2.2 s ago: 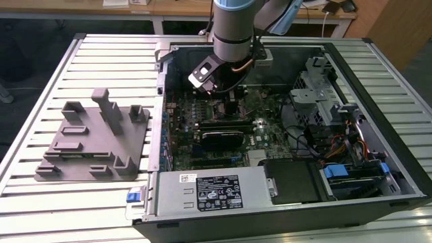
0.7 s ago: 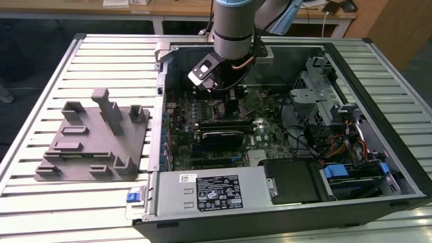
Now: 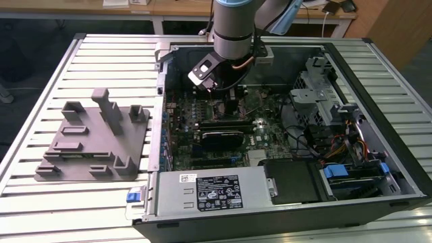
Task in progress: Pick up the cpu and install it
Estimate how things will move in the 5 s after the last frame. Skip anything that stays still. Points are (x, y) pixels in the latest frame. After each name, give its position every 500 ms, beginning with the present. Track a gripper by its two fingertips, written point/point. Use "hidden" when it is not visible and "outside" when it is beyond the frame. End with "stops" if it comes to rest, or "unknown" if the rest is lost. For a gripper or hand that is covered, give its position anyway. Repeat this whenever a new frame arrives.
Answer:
gripper: (227, 118)/(226, 104) (227, 116)/(226, 107) (227, 113)/(226, 110) (226, 111)/(226, 111) (227, 111)/(227, 111) (227, 112)/(227, 112) (227, 112)/(227, 112) (227, 113)/(227, 112) (227, 112)/(227, 112) (227, 111)/(227, 111) (228, 109)/(228, 108)

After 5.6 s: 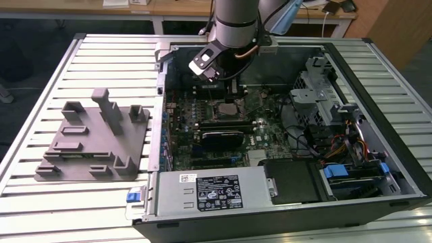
gripper: (228, 105)/(228, 105) (229, 103)/(229, 103) (229, 103)/(229, 103) (229, 103)/(229, 103) (229, 102)/(229, 102) (229, 101)/(229, 100) (230, 99)/(230, 98) (230, 96)/(230, 96) stops

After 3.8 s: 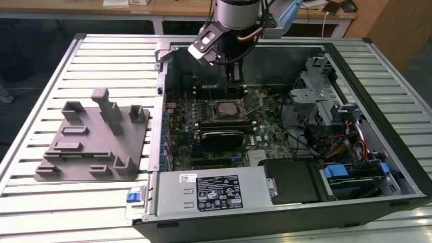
gripper: (230, 95)/(230, 95) (230, 94)/(230, 94) (231, 94)/(231, 94) (235, 94)/(235, 94) (239, 94)/(239, 94) (243, 94)/(243, 94) (248, 94)/(248, 94) (254, 94)/(254, 94) (260, 94)/(260, 94) (264, 95)/(264, 94) (265, 97)/(265, 97)

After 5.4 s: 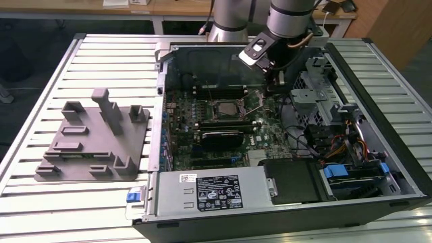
gripper: (266, 98)/(266, 98) (269, 99)/(269, 99) (269, 101)/(269, 101) (268, 102)/(268, 102) (268, 102)/(268, 102) (267, 103)/(267, 103) (266, 103)/(266, 103) (264, 103)/(264, 103) (261, 103)/(261, 103) (258, 103)/(258, 103) (254, 103)/(254, 103)

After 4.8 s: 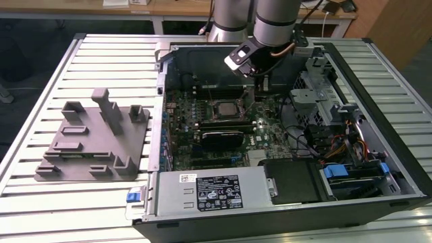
metal CPU socket retention bracket: (247, 101) (244, 100) (242, 100) (239, 100) (236, 102) (234, 104) (231, 105) (229, 107) stops
gripper: (256, 103)/(256, 103) (252, 103)/(252, 103) (248, 104)/(248, 103) (245, 104)/(245, 104) (242, 104)/(242, 104) (239, 104)/(239, 104) (236, 105)/(236, 105) (234, 107)/(234, 107) stops

